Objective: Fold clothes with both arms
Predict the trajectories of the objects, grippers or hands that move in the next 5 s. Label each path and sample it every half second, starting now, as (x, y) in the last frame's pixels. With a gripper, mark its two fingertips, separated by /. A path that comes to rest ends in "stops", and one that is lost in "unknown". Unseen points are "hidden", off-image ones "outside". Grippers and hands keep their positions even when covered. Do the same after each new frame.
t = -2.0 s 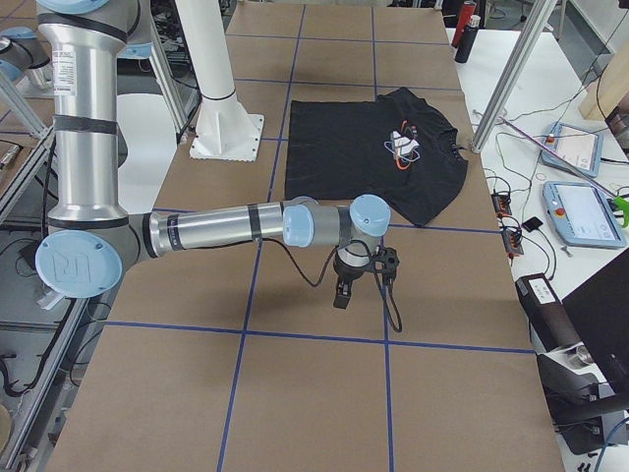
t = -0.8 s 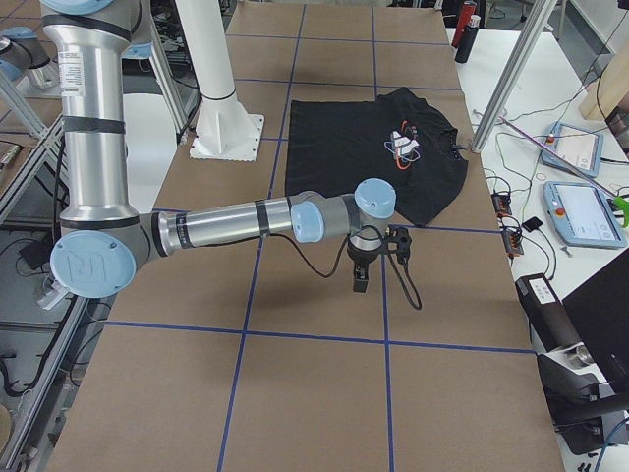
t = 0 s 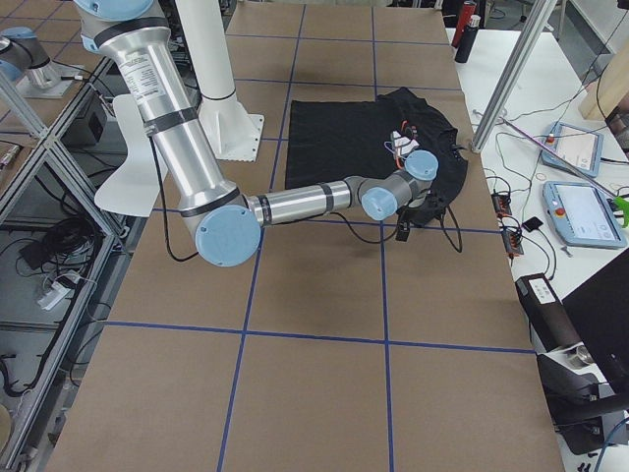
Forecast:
robot's right gripper: (399, 214)/(398, 238) (404, 212)/(407, 232) (411, 210)/(415, 227) (417, 212)/(420, 226) (421, 213)/(424, 225) (423, 219)/(425, 230) (425, 223)/(425, 225) (423, 195)/(423, 195) (419, 169)/(419, 169) (421, 160)/(421, 160) (415, 156)/(415, 162)

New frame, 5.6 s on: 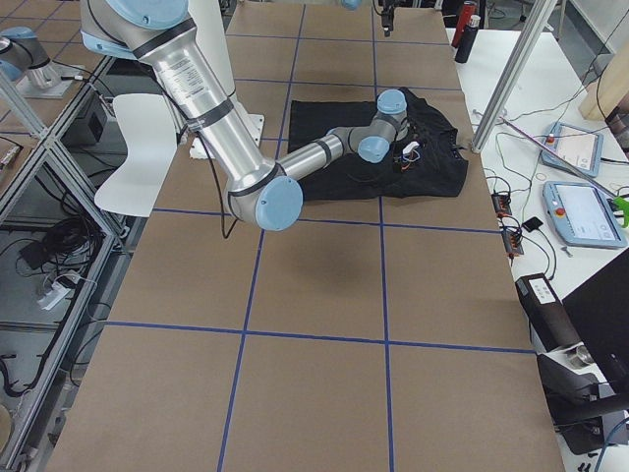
robot's left gripper: (389, 31)/(386, 37) (401, 58)/(398, 65) (405, 73)/(404, 78) (406, 80)/(405, 84) (404, 84)/(403, 88) (402, 86)/(402, 89) (401, 88)/(401, 89) (403, 86)/(403, 86) (409, 82)/(409, 82) (419, 82)/(419, 82) (417, 79)/(417, 79)
robot's right gripper: (399, 151)/(398, 172) (387, 164)/(385, 187) (378, 172)/(376, 195) stops

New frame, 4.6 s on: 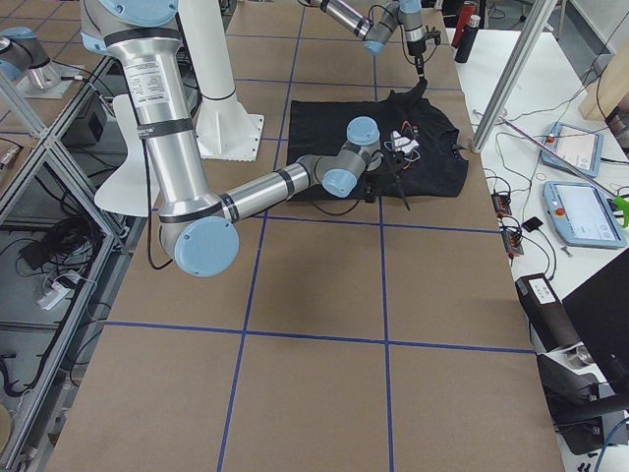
robot's left gripper: (421, 80)/(421, 80) (414, 82)/(414, 82) (412, 95)/(412, 95) (417, 104)/(417, 104) (418, 110)/(418, 110) (410, 106)/(414, 111) (391, 91)/(395, 95) (377, 84)/(379, 87) stops
robot's right gripper: (375, 177)/(372, 200) (376, 176)/(373, 199) (376, 178)/(373, 202) (376, 179)/(372, 203) (375, 182)/(372, 205) (378, 172)/(372, 195) (358, 158)/(347, 178) (324, 157)/(309, 174) (301, 177)/(286, 191) (296, 188)/(283, 200) (292, 189)/(280, 200)

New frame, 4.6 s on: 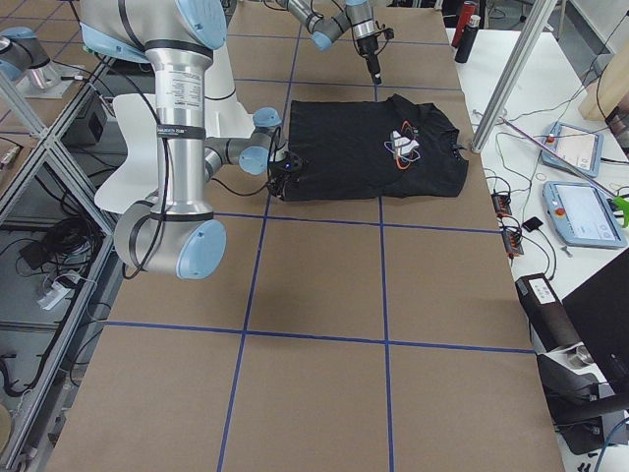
black printed T-shirt: (374, 150) (374, 150) (373, 150) (372, 150) (372, 150) (367, 152) (361, 155) stops
robot's left gripper: (375, 82)/(378, 84) (375, 83)/(378, 85) (375, 83)/(378, 85) (374, 83)/(377, 85) (372, 80)/(376, 81) (351, 76)/(356, 77) (320, 81)/(326, 84) (301, 89)/(306, 94) (293, 93)/(297, 98) (289, 96)/(293, 100) (287, 97)/(290, 102)
robot's right gripper: (295, 188)/(282, 200) (291, 189)/(280, 200) (290, 192)/(280, 201) (286, 196)/(285, 197) (284, 194)/(284, 194) (267, 189)/(266, 189) (256, 187)/(256, 188) stops

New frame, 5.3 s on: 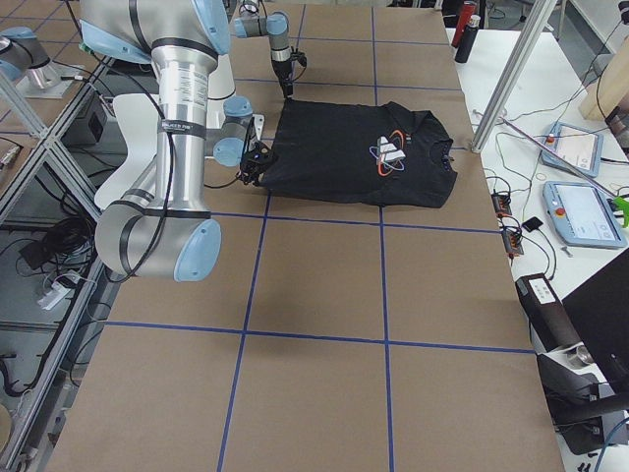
black printed T-shirt: (361, 155) (361, 155) (359, 155) (352, 153) (349, 151) (353, 151) (371, 155) (381, 156) (387, 157) stops
robot's left gripper: (286, 98)/(289, 102) (285, 99)/(287, 103) (286, 98)/(286, 98) (282, 91)/(282, 91) (271, 82)/(271, 82) (289, 77)/(289, 77) (339, 76)/(339, 77) (366, 67)/(366, 67) (384, 71)/(384, 71) (395, 82)/(395, 82) (401, 87)/(401, 87)
robot's right gripper: (256, 185)/(256, 185) (256, 185)/(256, 185) (256, 185)/(256, 185) (253, 183)/(253, 183) (246, 177)/(246, 177) (275, 170)/(275, 170) (324, 160)/(324, 160) (357, 172)/(357, 172) (390, 174)/(390, 174) (410, 188)/(410, 188) (418, 191)/(418, 191)

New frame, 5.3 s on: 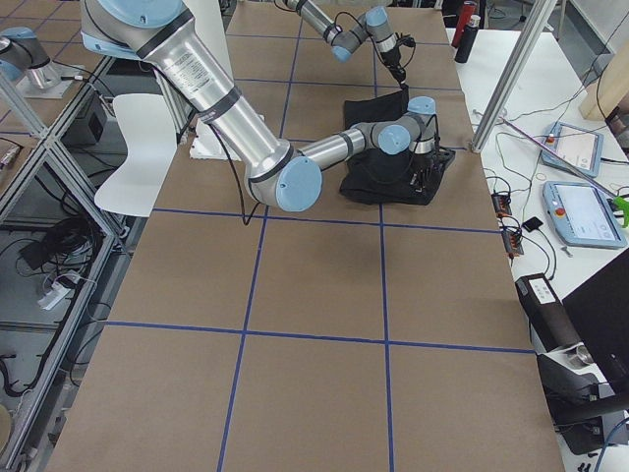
robot's left gripper: (403, 88)/(403, 88) (406, 89)/(407, 89) (410, 82)/(414, 84) stops
robot's right gripper: (419, 196)/(419, 196) (422, 194)/(422, 194) (425, 179)/(417, 190) (391, 176)/(379, 188) (362, 176)/(346, 188) (349, 182)/(334, 194) (346, 186)/(335, 193) (341, 189)/(341, 189) (341, 188)/(341, 188) (342, 185)/(338, 189) (348, 184)/(335, 195)

